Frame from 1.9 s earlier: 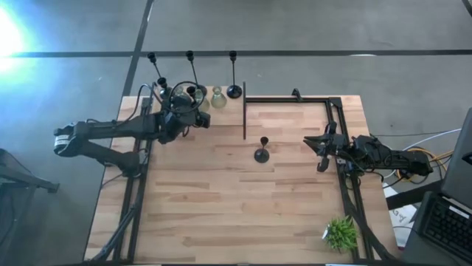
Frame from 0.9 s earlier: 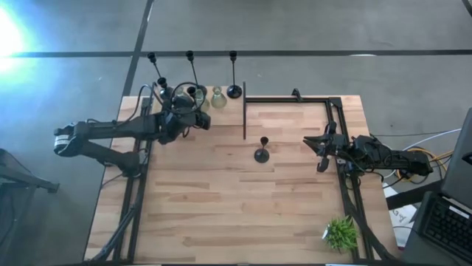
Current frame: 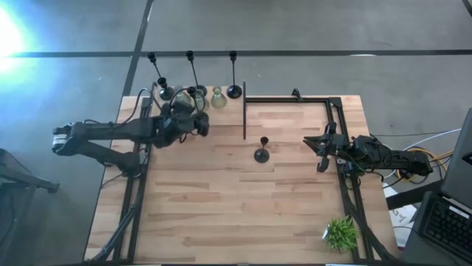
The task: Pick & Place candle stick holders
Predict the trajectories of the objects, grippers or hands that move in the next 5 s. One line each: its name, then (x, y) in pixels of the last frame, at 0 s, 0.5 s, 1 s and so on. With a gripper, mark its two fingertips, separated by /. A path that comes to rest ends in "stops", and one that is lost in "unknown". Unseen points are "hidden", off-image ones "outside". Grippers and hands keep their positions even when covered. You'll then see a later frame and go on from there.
short black candlestick holder: (263, 151) (263, 151) (263, 151) (263, 151) (263, 151) (262, 151) (259, 152) (257, 153) (248, 156) (243, 157) (241, 158)
robot's left gripper: (195, 108)/(201, 110) (197, 123)/(202, 127) (198, 154)/(202, 160) (200, 157)/(203, 163) (200, 157)/(203, 163) (199, 157)/(202, 163) (200, 158)/(202, 164) (203, 156)/(206, 162) (221, 154)/(225, 160) (237, 152)/(241, 158) (241, 153)/(245, 159)
robot's right gripper: (304, 140)/(304, 138) (303, 140)/(304, 139) (295, 149)/(295, 148) (284, 150)/(284, 149) (275, 150)/(276, 145) (265, 148)/(267, 142) (259, 149)/(260, 144) (256, 146)/(256, 146) (246, 151)/(246, 150) (241, 152)/(241, 152) (240, 154)/(240, 154)

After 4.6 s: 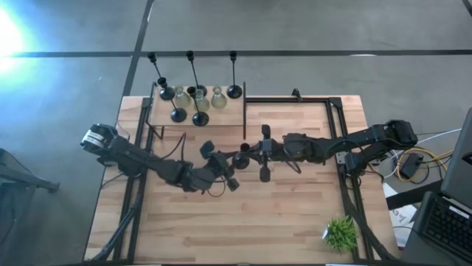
short black candlestick holder: (242, 157) (241, 158) (241, 159) (231, 150) (224, 146) (218, 139) (215, 127) (216, 117) (224, 116) (228, 114) (229, 113)
robot's left gripper: (238, 152)/(242, 157) (242, 153)/(245, 158) (245, 154)/(245, 155) (237, 148)/(237, 149) (228, 141)/(228, 142) (222, 135)/(222, 136) (217, 123)/(217, 123) (214, 110)/(215, 110) (226, 110)/(227, 110) stops
robot's right gripper: (240, 152)/(240, 152) (240, 154)/(240, 154) (240, 155)/(240, 155) (265, 153)/(265, 150) (294, 136)/(295, 135) (304, 132)/(305, 131) (310, 124)/(311, 122) stops

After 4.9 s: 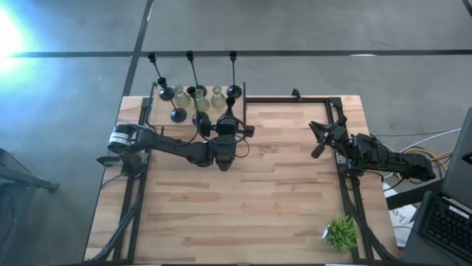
short black candlestick holder: (229, 113) (229, 114) (228, 116) (223, 118) (222, 114) (221, 111) stops
robot's left gripper: (229, 108)/(230, 108) (228, 109)/(229, 109) (227, 111)/(228, 111) (223, 112)/(224, 112) (221, 108)/(222, 108) (221, 106)/(222, 106) stops

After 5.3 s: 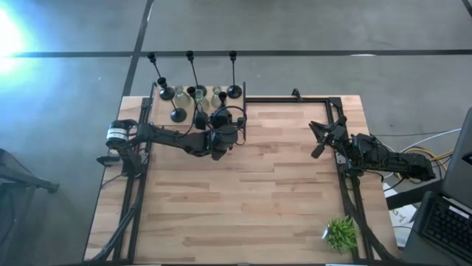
robot's left gripper: (222, 103)/(224, 103) (223, 103)/(224, 103) (221, 103)/(224, 103) (221, 103)/(224, 103) (221, 103)/(224, 103) (221, 102)/(224, 103) (220, 102)/(225, 103) (219, 104)/(226, 105) (219, 106)/(225, 106) (219, 108)/(225, 109) (221, 113)/(227, 114)

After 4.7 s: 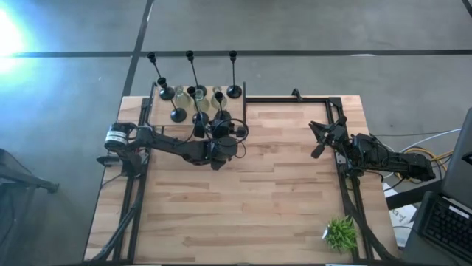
robot's left gripper: (219, 110)/(226, 111) (221, 115)/(227, 116) (224, 122)/(230, 123) (234, 149)/(237, 152) (224, 175)/(224, 176) (202, 163)/(202, 163) (203, 159)/(203, 160) (197, 155)/(197, 155) (191, 159)/(191, 159) (187, 156)/(187, 157) (188, 156)/(188, 156)

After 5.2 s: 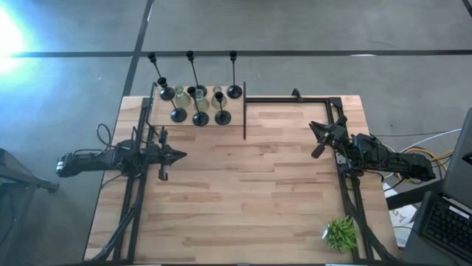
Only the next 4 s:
robot's right gripper: (310, 124)/(311, 122) (310, 124)/(311, 122) (307, 126)/(308, 125) (305, 129)/(306, 128) (299, 154)/(299, 153) (298, 150)/(298, 148) stops

